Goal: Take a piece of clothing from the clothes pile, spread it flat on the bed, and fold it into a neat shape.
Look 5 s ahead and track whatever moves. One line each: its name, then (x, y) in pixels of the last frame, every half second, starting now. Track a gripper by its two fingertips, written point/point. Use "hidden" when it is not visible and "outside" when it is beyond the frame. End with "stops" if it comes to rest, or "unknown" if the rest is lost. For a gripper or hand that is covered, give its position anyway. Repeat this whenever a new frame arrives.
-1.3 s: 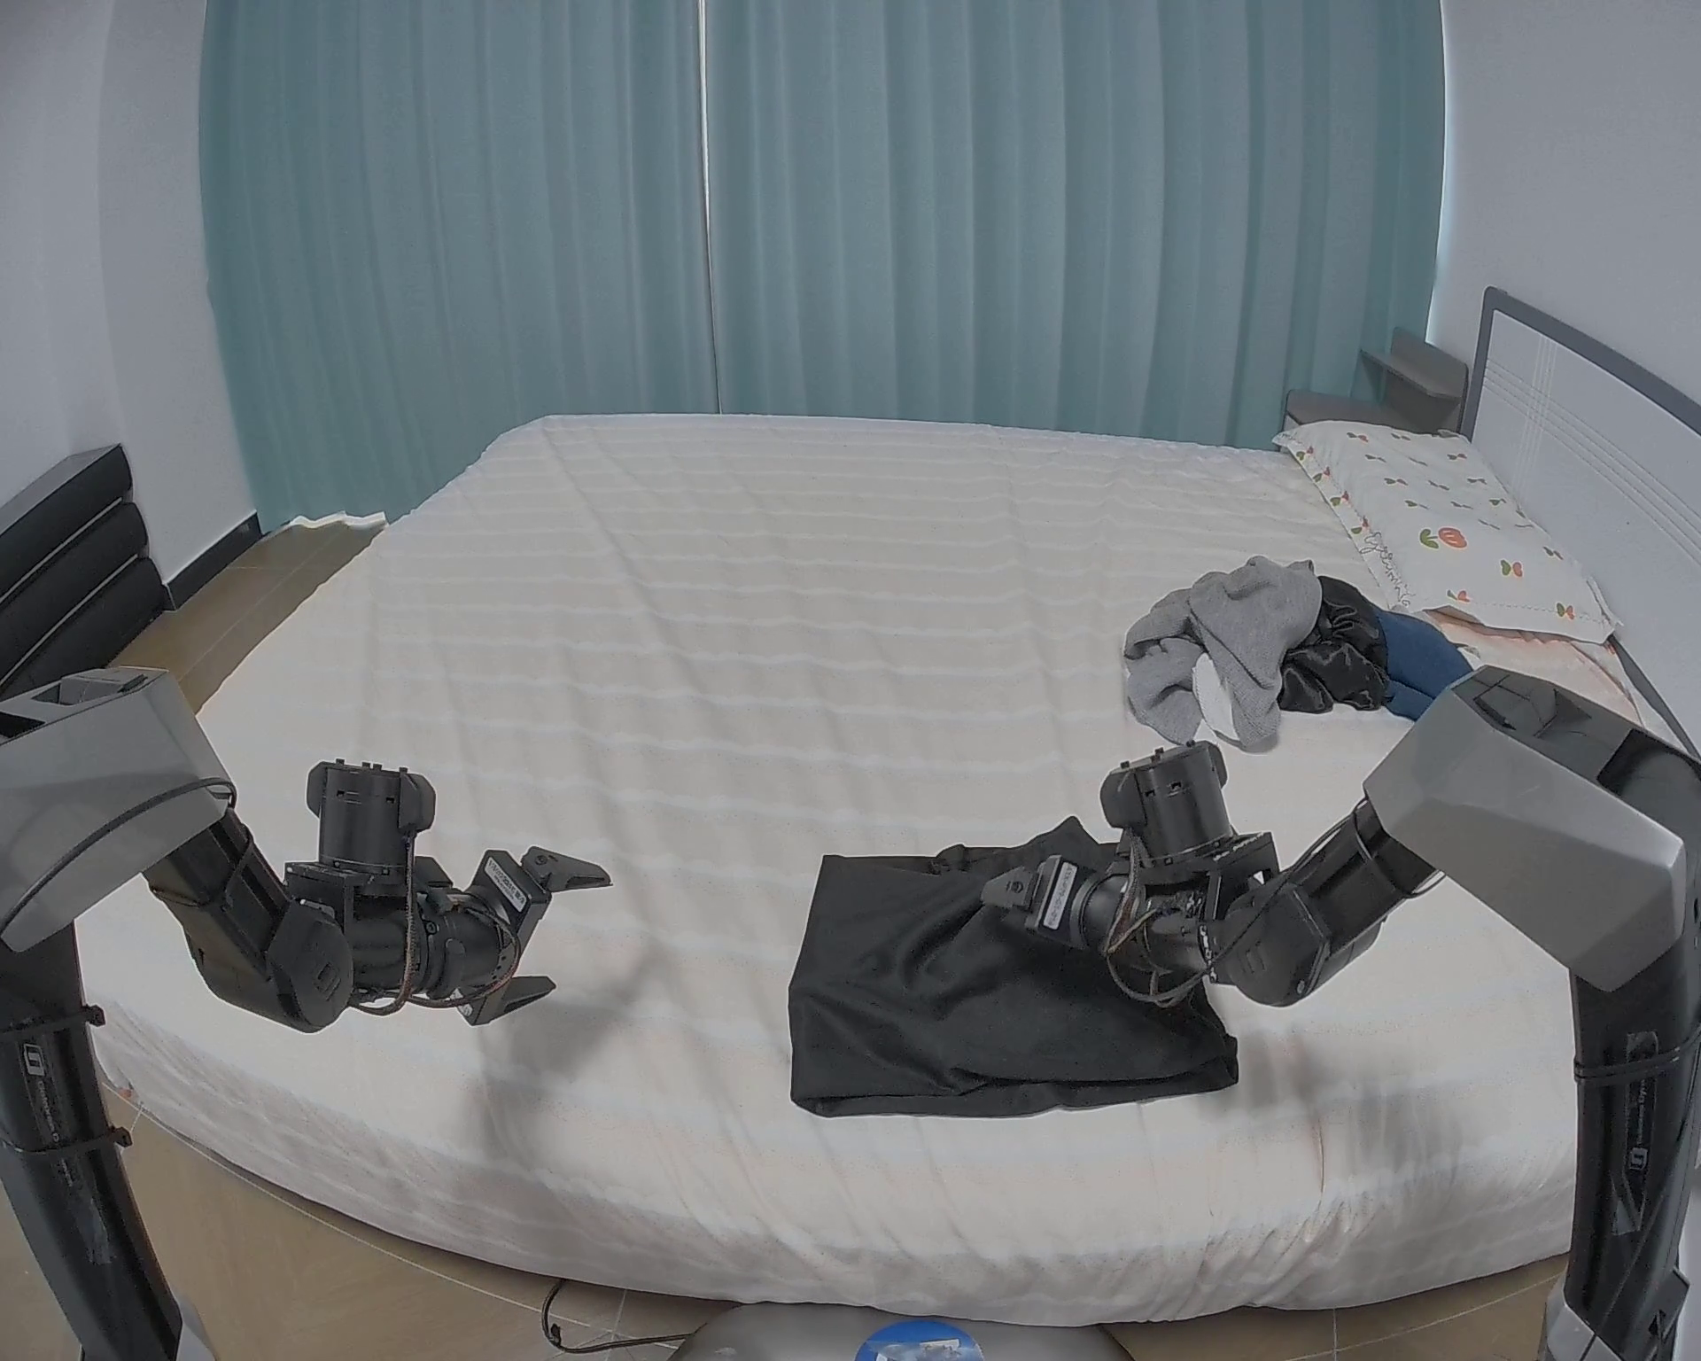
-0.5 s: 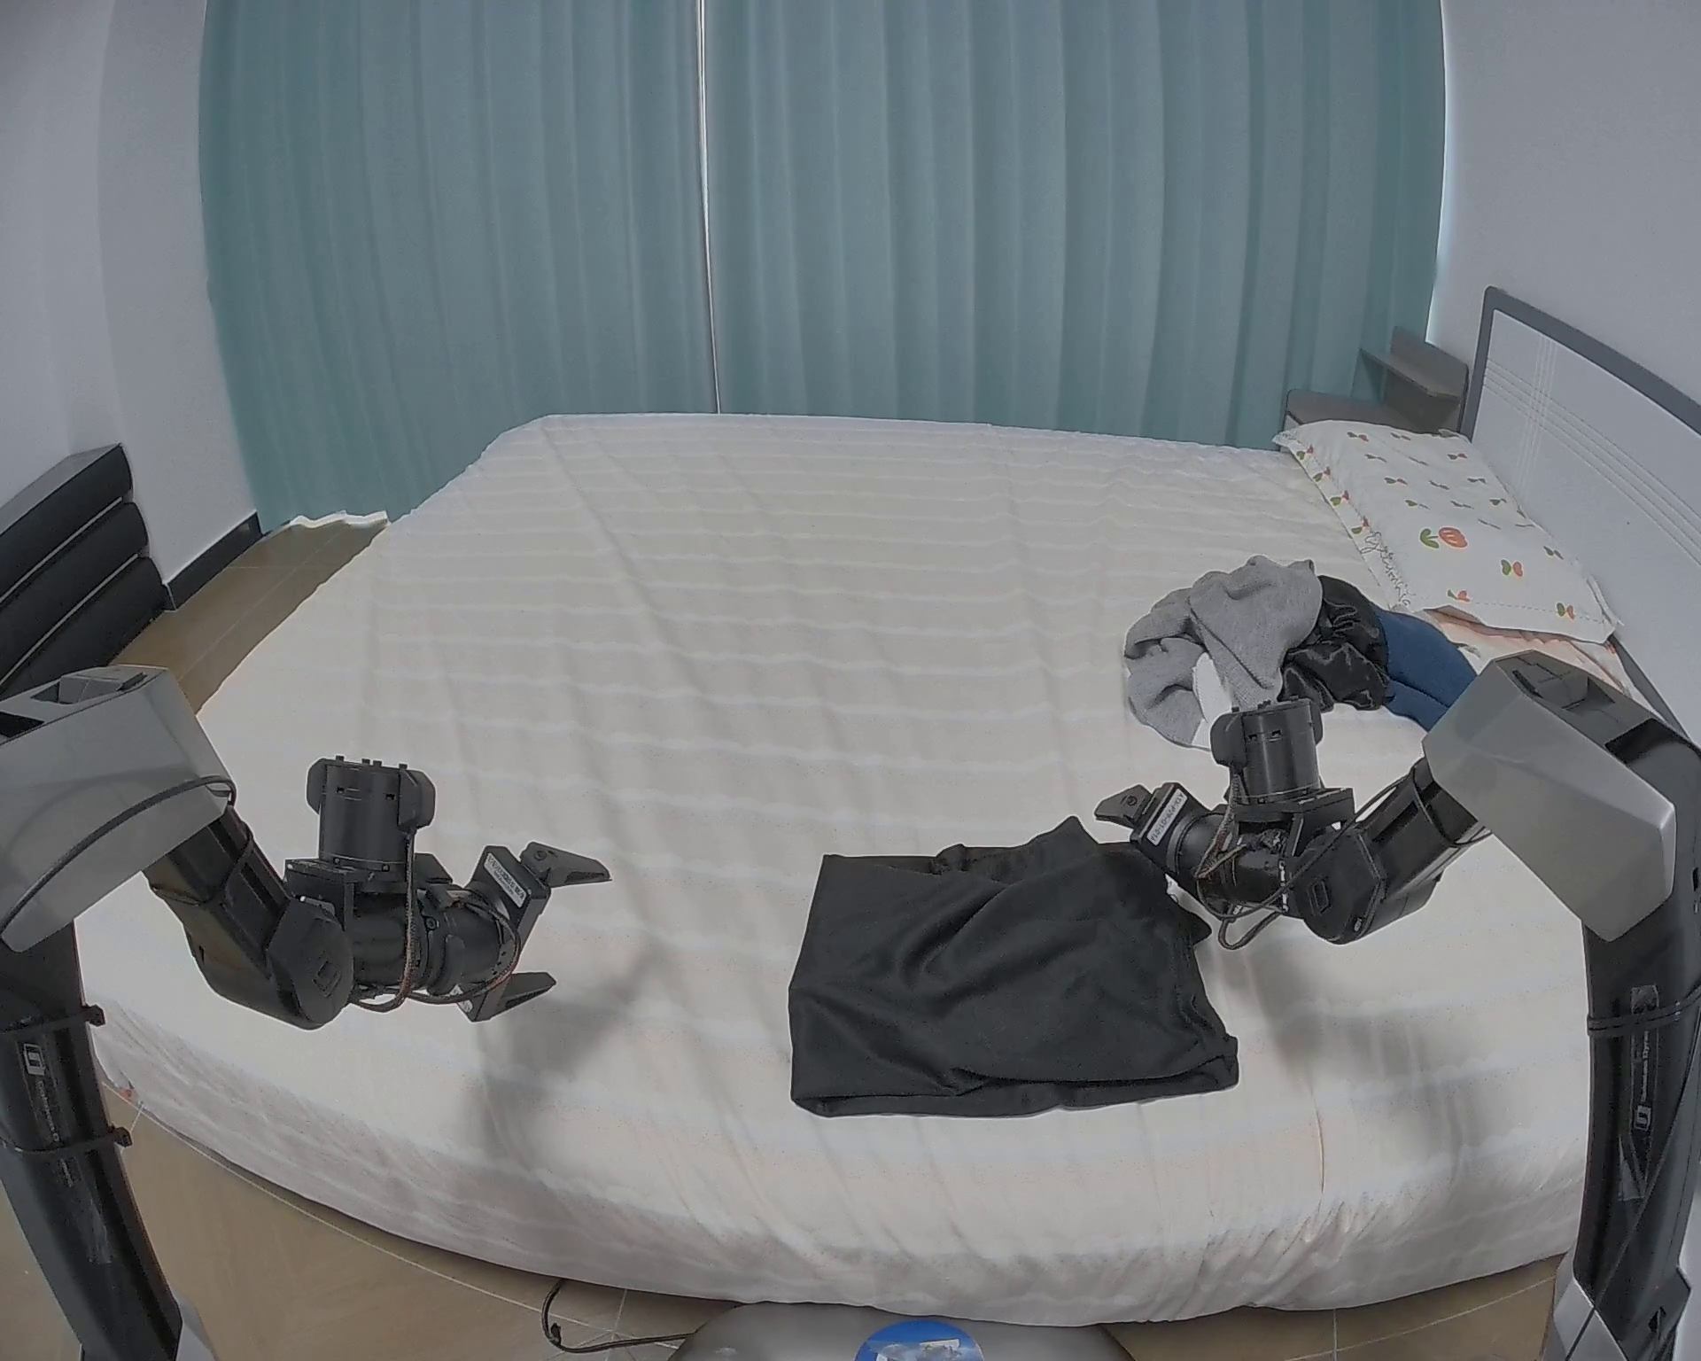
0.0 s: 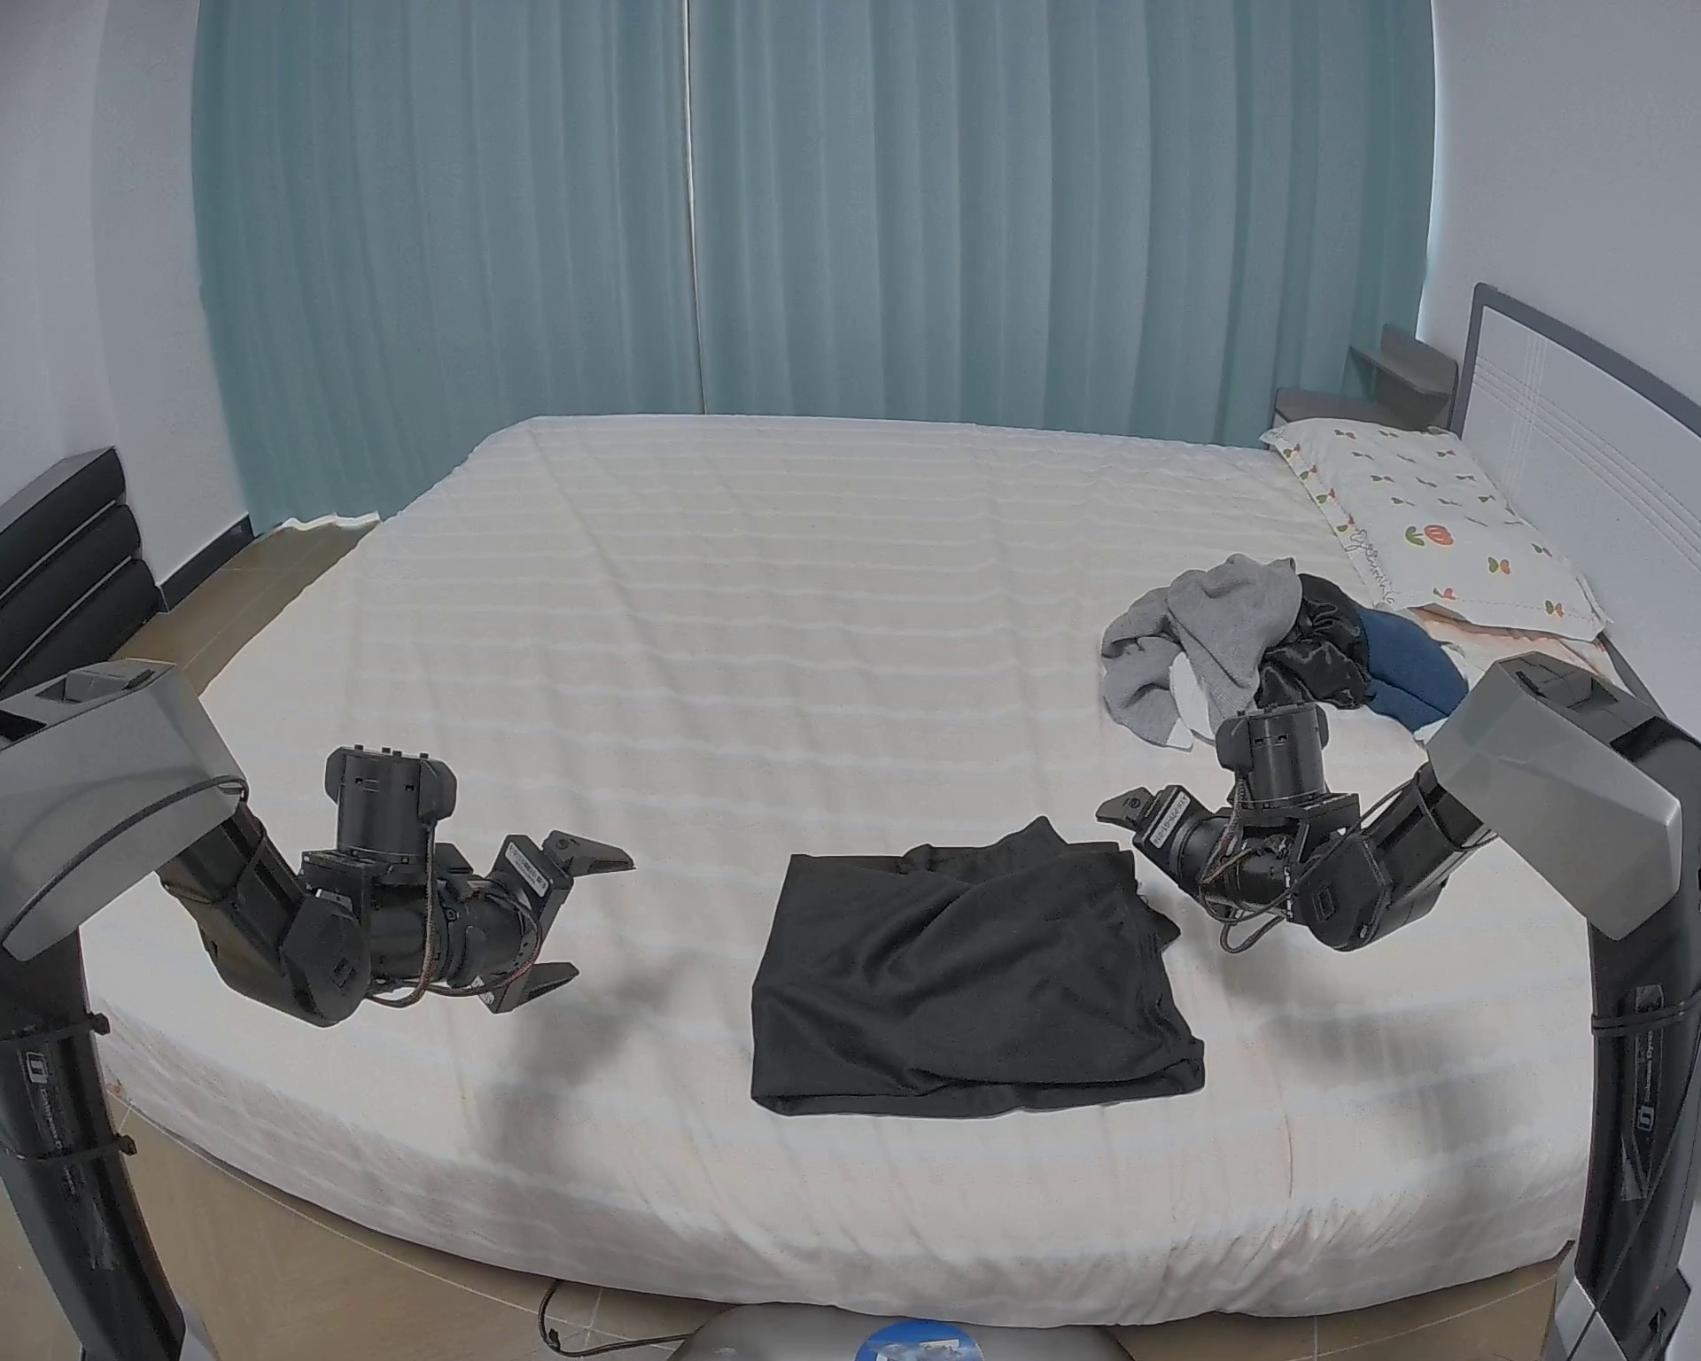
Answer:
black folded garment: (967, 976) (951, 980) (934, 984) (917, 989) stops
robot's left gripper: (581, 967)/(636, 864) (638, 895)/(710, 806) (712, 894)/(796, 822) (729, 887)/(782, 844) (730, 858)/(734, 853) (717, 864)/(722, 859) (715, 864)/(719, 859) (680, 900)/(750, 819) (662, 924)/(728, 836) (636, 912)/(699, 820) (636, 909)/(699, 818)
robot's right gripper: (1108, 802)/(1184, 870) (1084, 812)/(1161, 879) (1069, 821)/(1147, 886) (1063, 823)/(1141, 888) (1034, 829)/(1111, 889) (1080, 854)/(1084, 857) (1102, 843)/(1107, 846) (1067, 827)/(1144, 886) (1081, 945)/(1163, 996) (1059, 966)/(1144, 1011) (1116, 1036)/(1121, 1037)

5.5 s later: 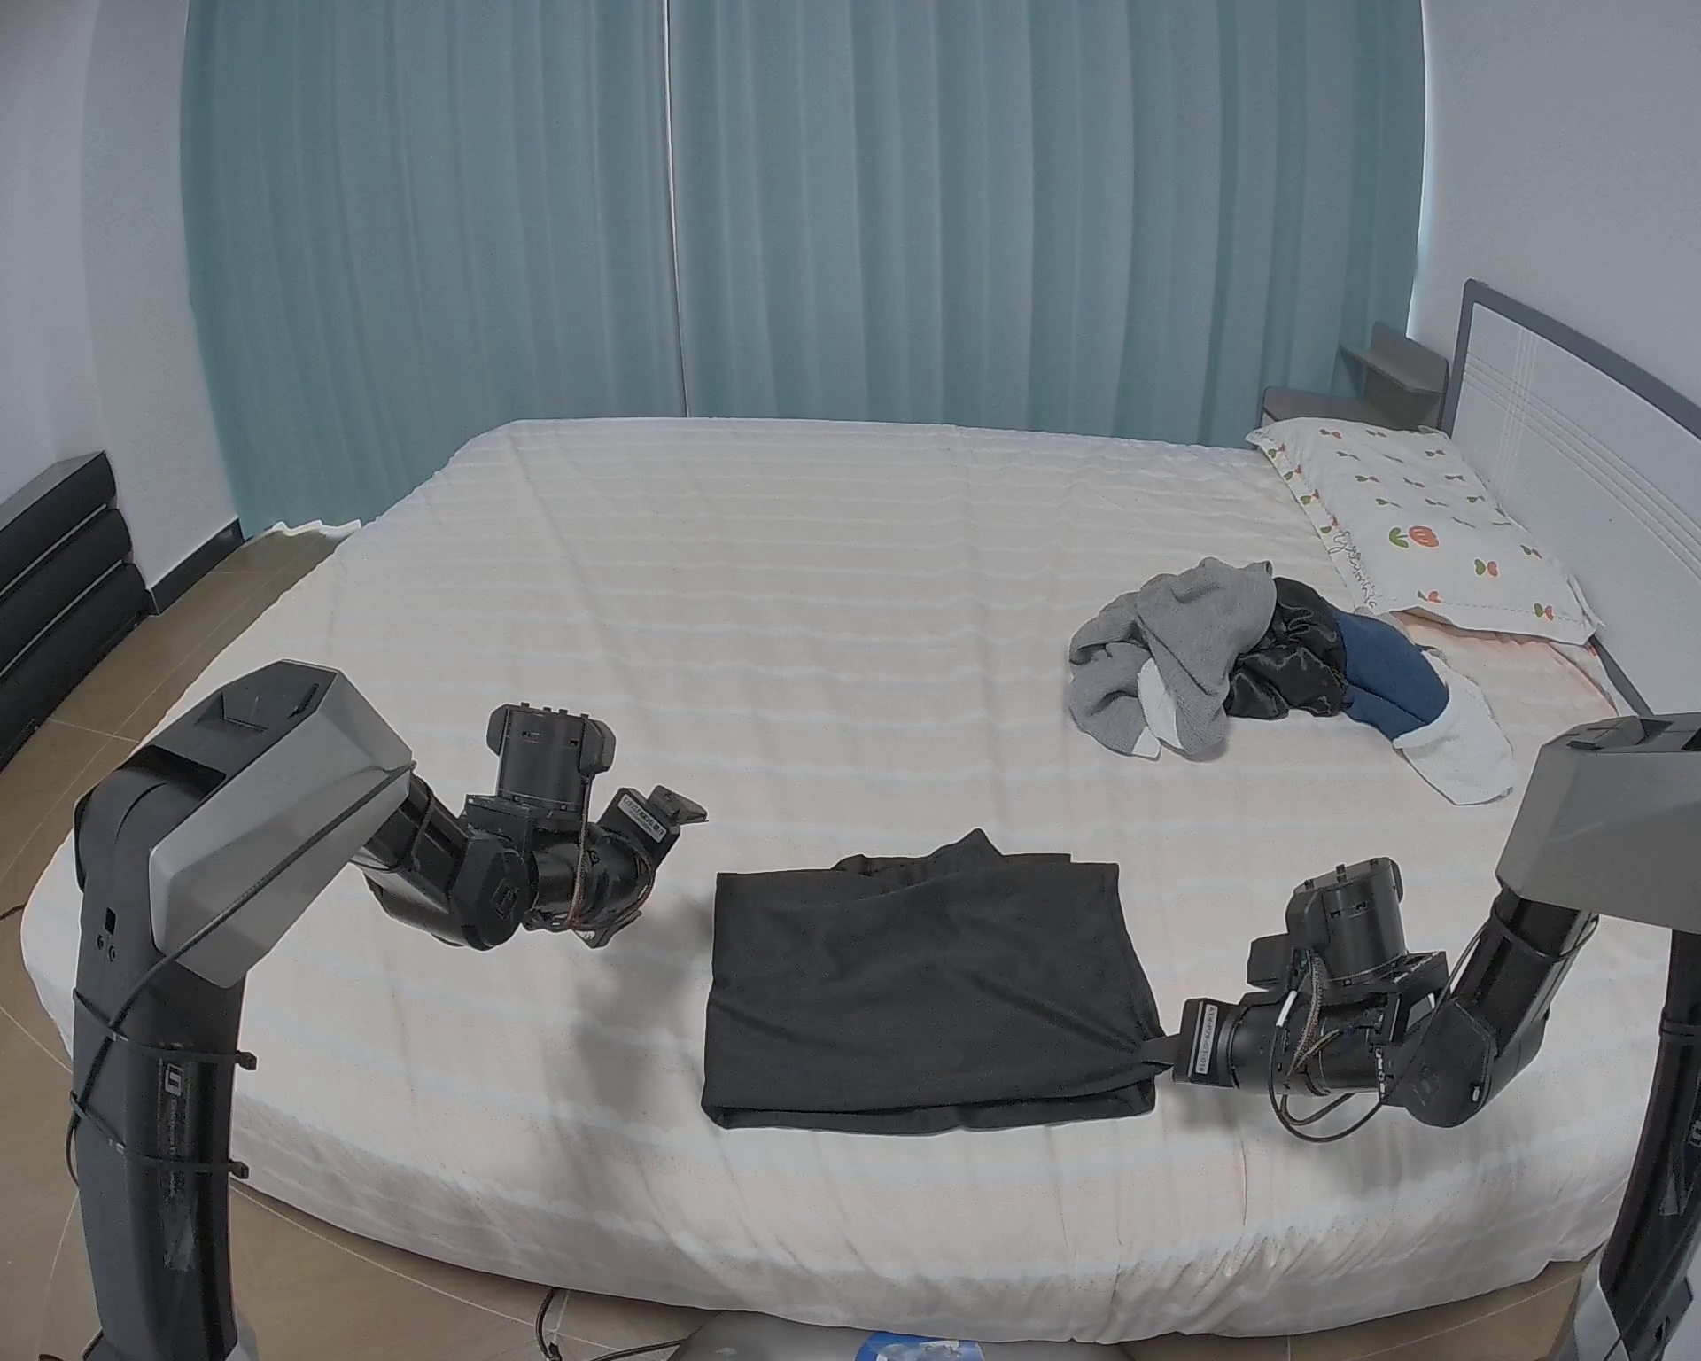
robot's left gripper: (636, 909)/(699, 818) (636, 909)/(699, 818) (637, 910)/(700, 819) (637, 912)/(700, 820) (641, 911)/(705, 820) (652, 902)/(717, 811) (703, 914)/(781, 837) (741, 875)/(746, 870) (734, 868)/(739, 863) (719, 889)/(757, 849) (695, 913)/(766, 833)
robot's right gripper: (1150, 1038)/(1155, 1039) (1135, 1051)/(1190, 1055) (1081, 891)/(1169, 926) (1057, 840)/(1127, 876) (1101, 826)/(1106, 829) (1107, 818)/(1112, 821) (1105, 820)/(1110, 823) (1105, 818)/(1109, 821) (1103, 818)/(1108, 821) (1085, 810)/(1123, 836) (1096, 832)/(1170, 893)

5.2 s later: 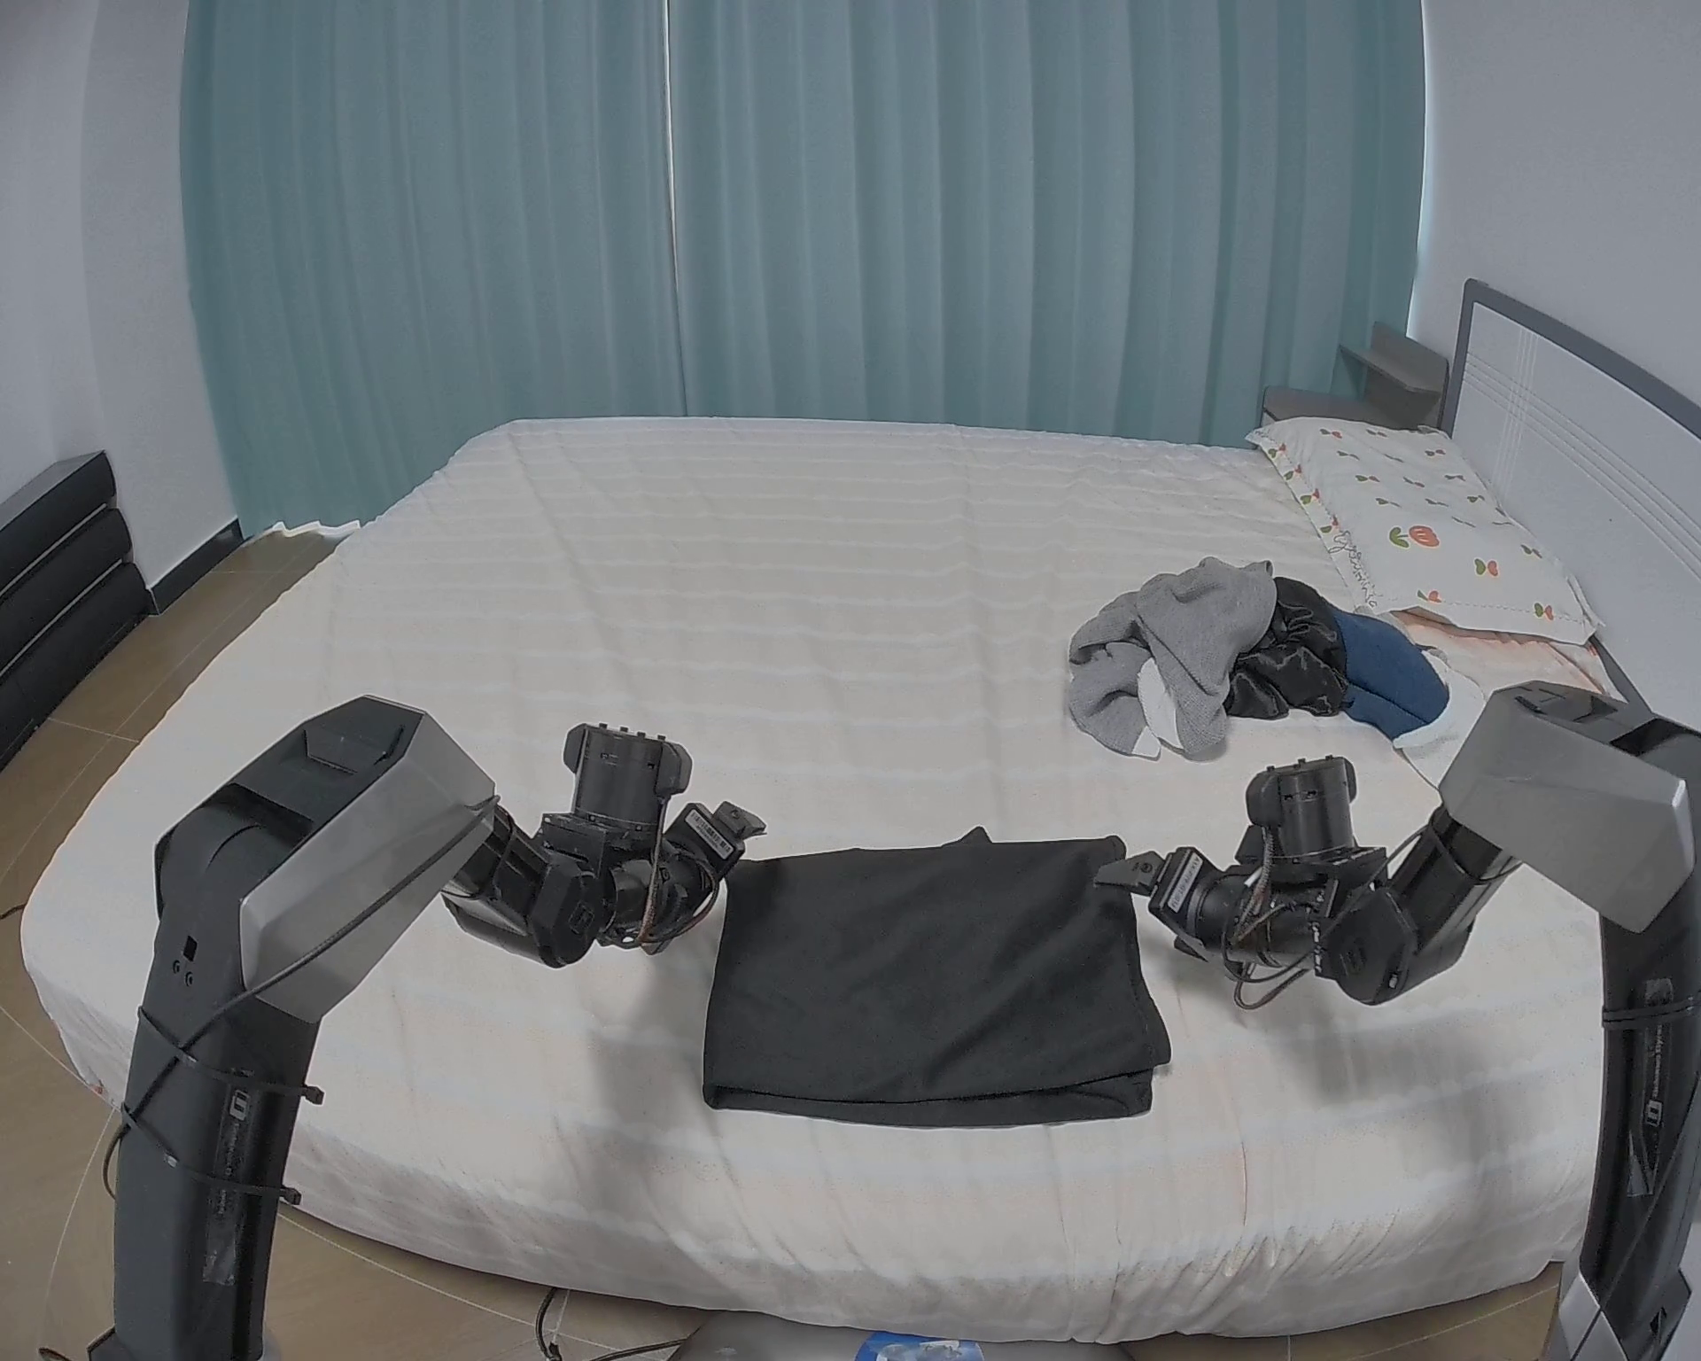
black folded garment: (933, 981) (933, 981) (933, 981) (936, 981) (936, 978) (936, 966) (936, 954) (934, 943) (928, 942) (921, 941) (907, 940)
robot's left gripper: (680, 911)/(748, 827) (648, 910)/(712, 819) (647, 906)/(711, 815) (644, 909)/(709, 818) (658, 920)/(731, 835) (696, 916)/(778, 855) (727, 925)/(798, 874) (756, 906)/(761, 902) (746, 897)/(750, 893) (731, 883)/(736, 879) (712, 880)/(717, 875)
robot's right gripper: (1110, 877)/(1184, 940) (1098, 977)/(1179, 1032) (1154, 1045)/(1159, 1047) (1156, 1046)/(1170, 1053) (1147, 960)/(1226, 1021) (1140, 950)/(1216, 1013) (1133, 942)/(1207, 1009) stops

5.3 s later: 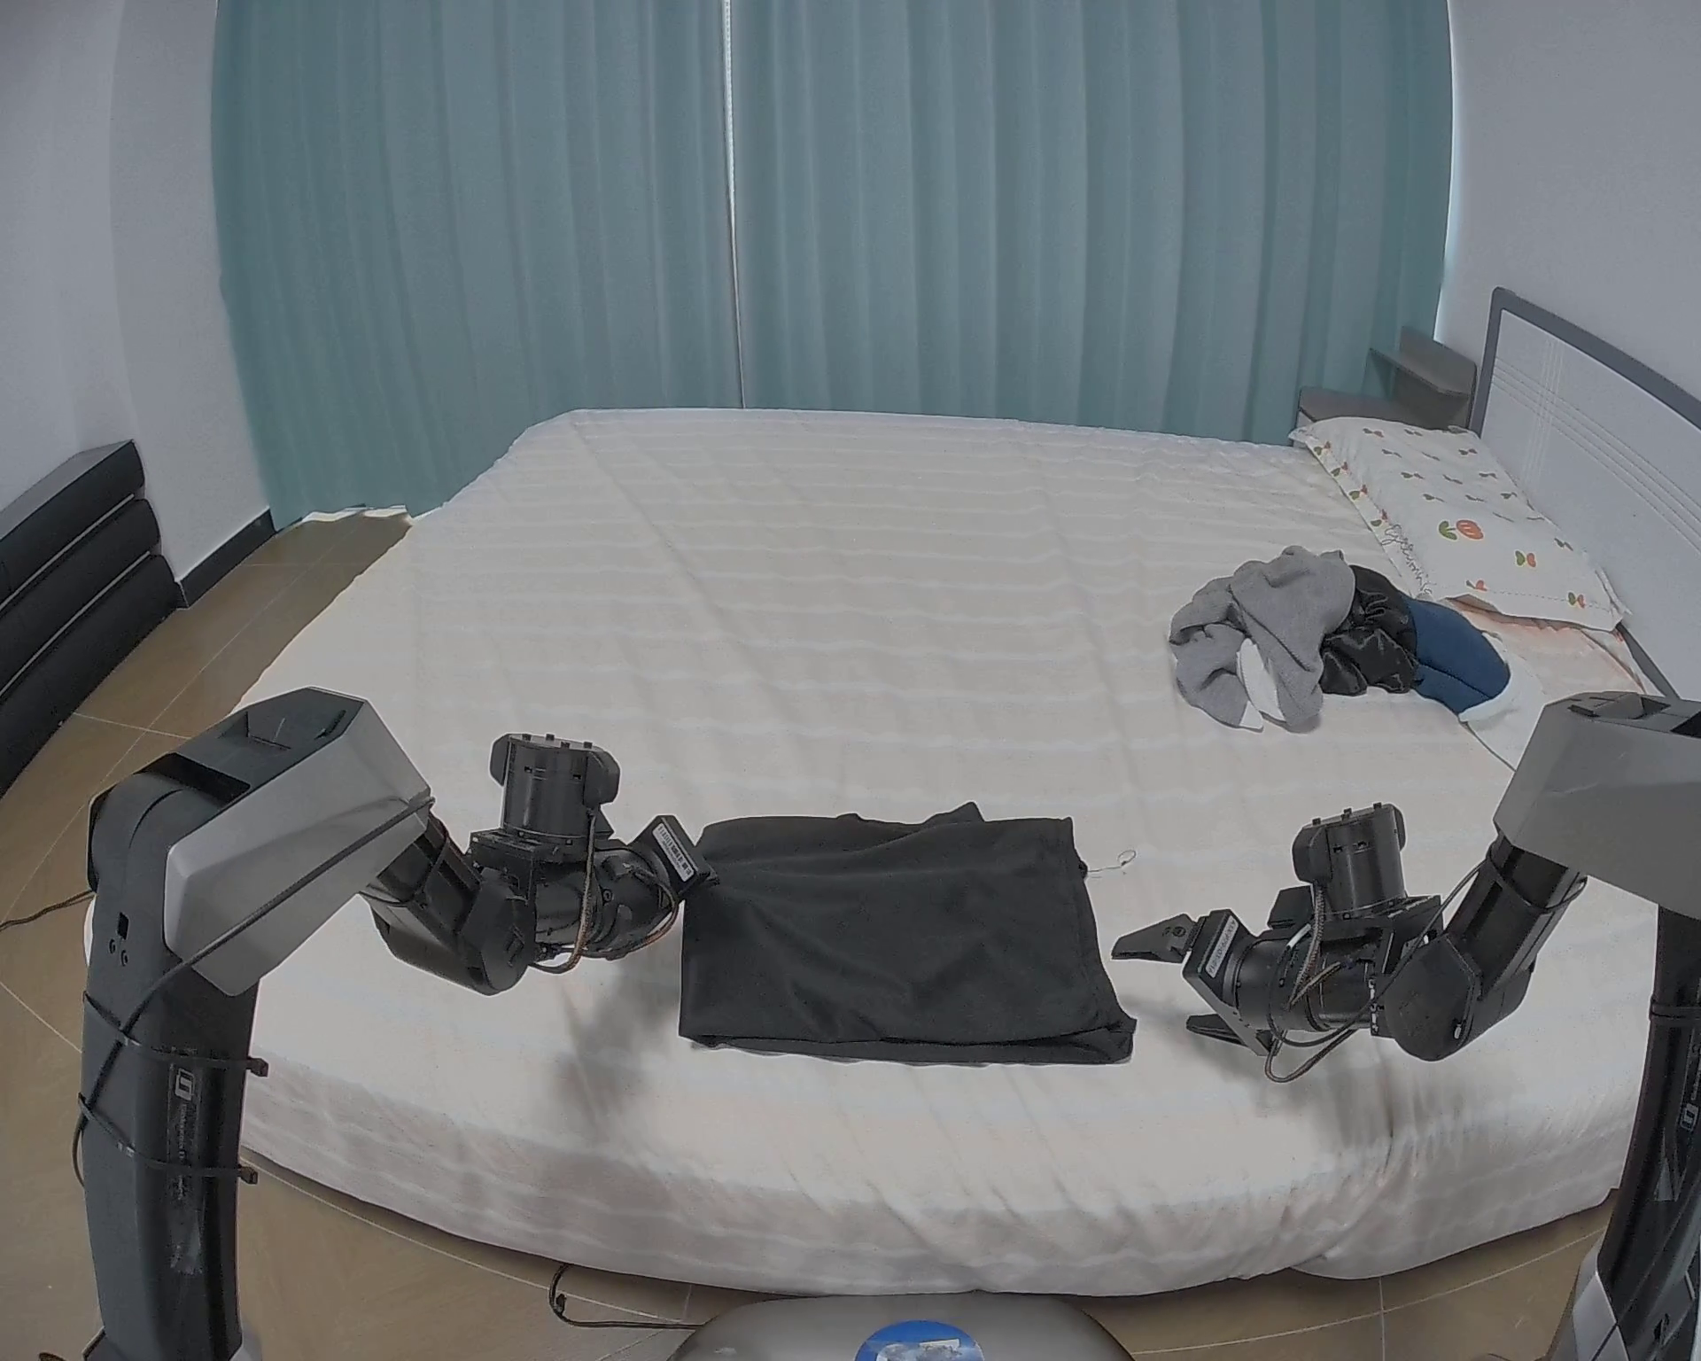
robot's left gripper: (699, 879)/(703, 875) (690, 868)/(695, 864) (690, 868)/(694, 864) (689, 889)/(719, 859) (660, 921)/(730, 845) (644, 927)/(714, 846) (525, 869)/(605, 786) (332, 754)/(434, 679) (140, 743)/(241, 675) outside/(51, 831) outside
robot's right gripper: (1117, 938)/(1188, 1010) (1097, 942)/(1170, 1013) (1090, 944)/(1163, 1014) (1089, 929)/(1158, 1006) (1086, 933)/(1156, 1010) (1085, 931)/(1155, 1008) (1089, 868)/(1172, 942) (1227, 737)/(1322, 802) (1474, 766)/(1552, 789) (1618, 906)/(1680, 887) (1665, 1022)/outside

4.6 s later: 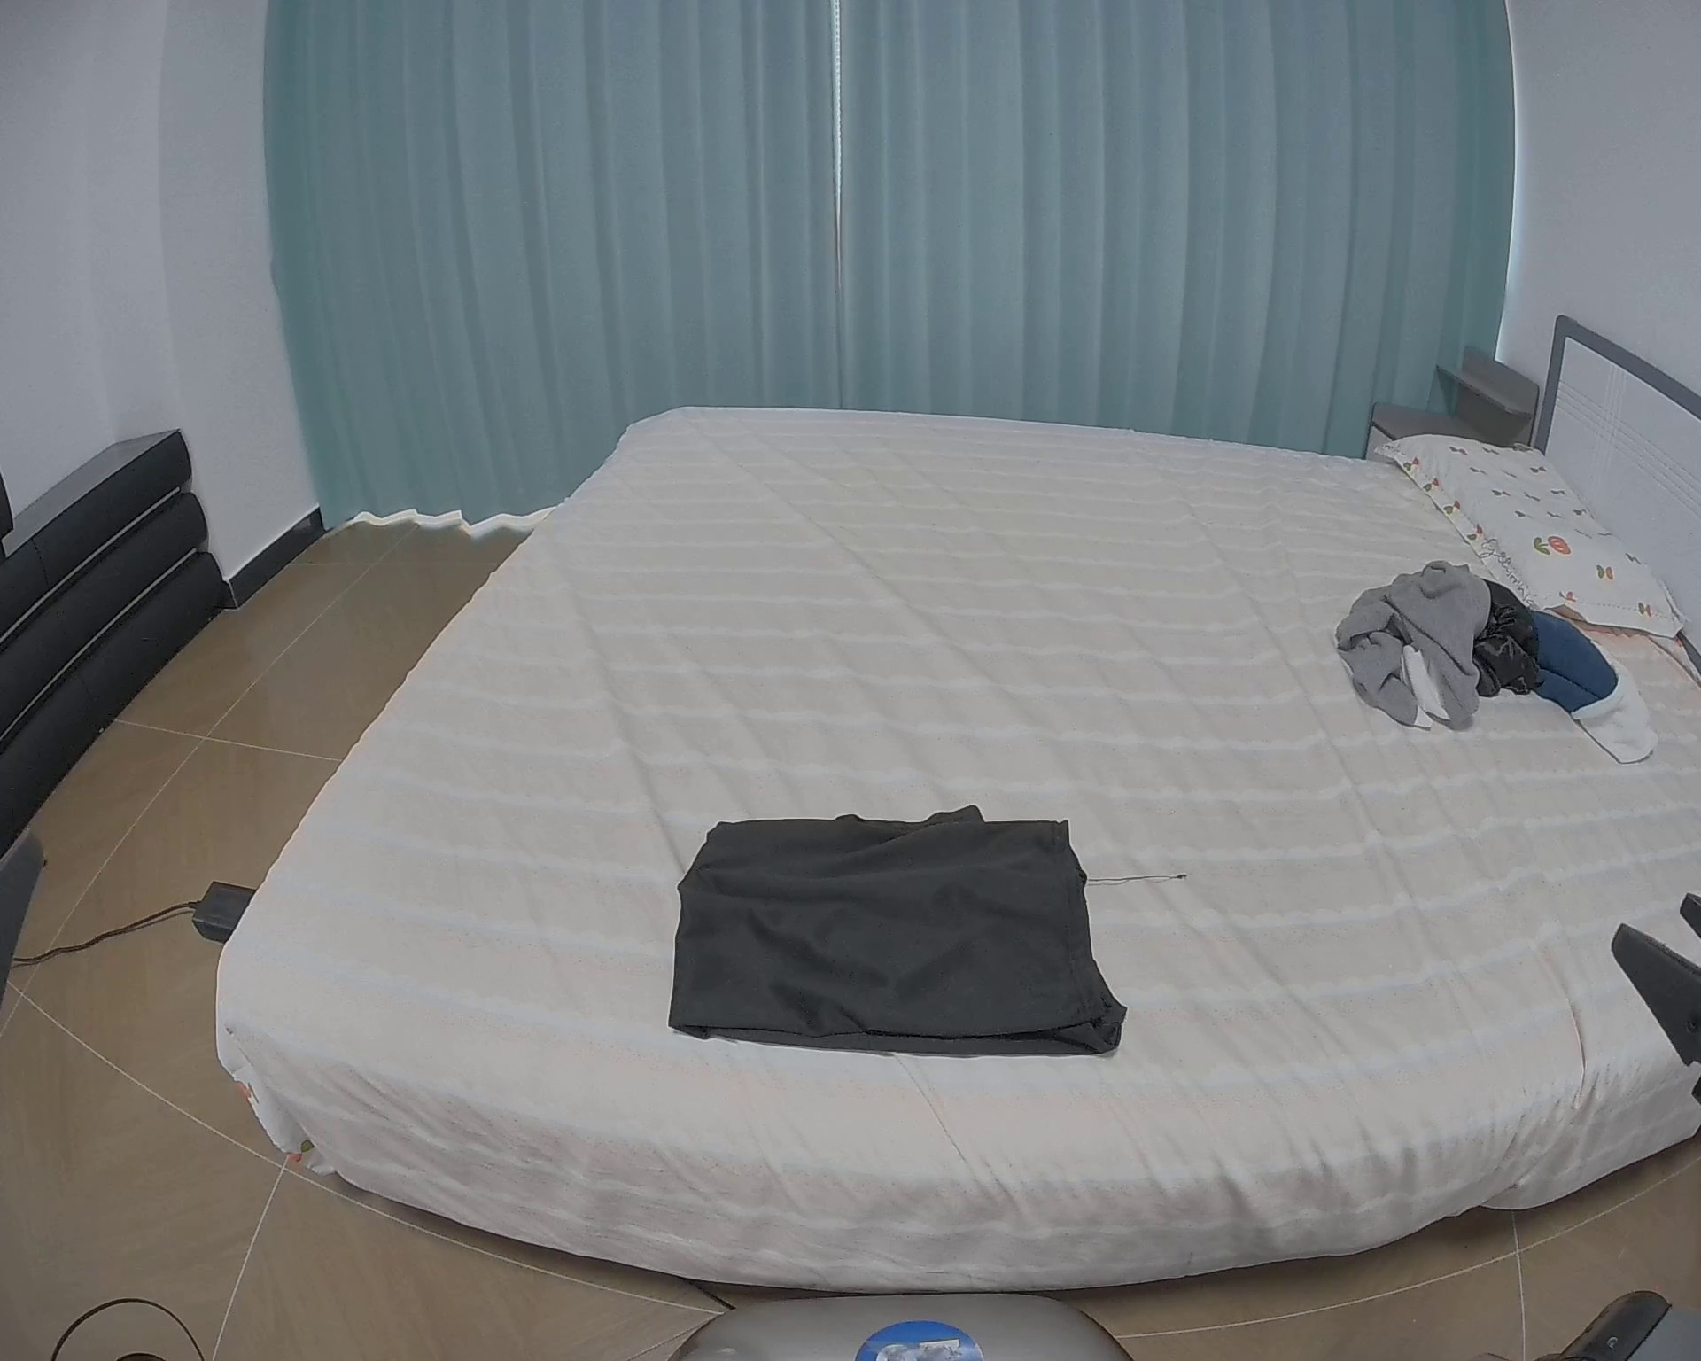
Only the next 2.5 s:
robot's left gripper: outside/(24, 856) outside outside outside/(10, 1047) (53, 1111)/(164, 1166) (61, 1122)/(170, 1172)
robot's right gripper: (1638, 926)/(1699, 900) (1669, 1035)/outside (1662, 1102)/outside (1664, 1085)/outside (1601, 1140)/(1689, 1084) (1600, 1141)/(1690, 1084)

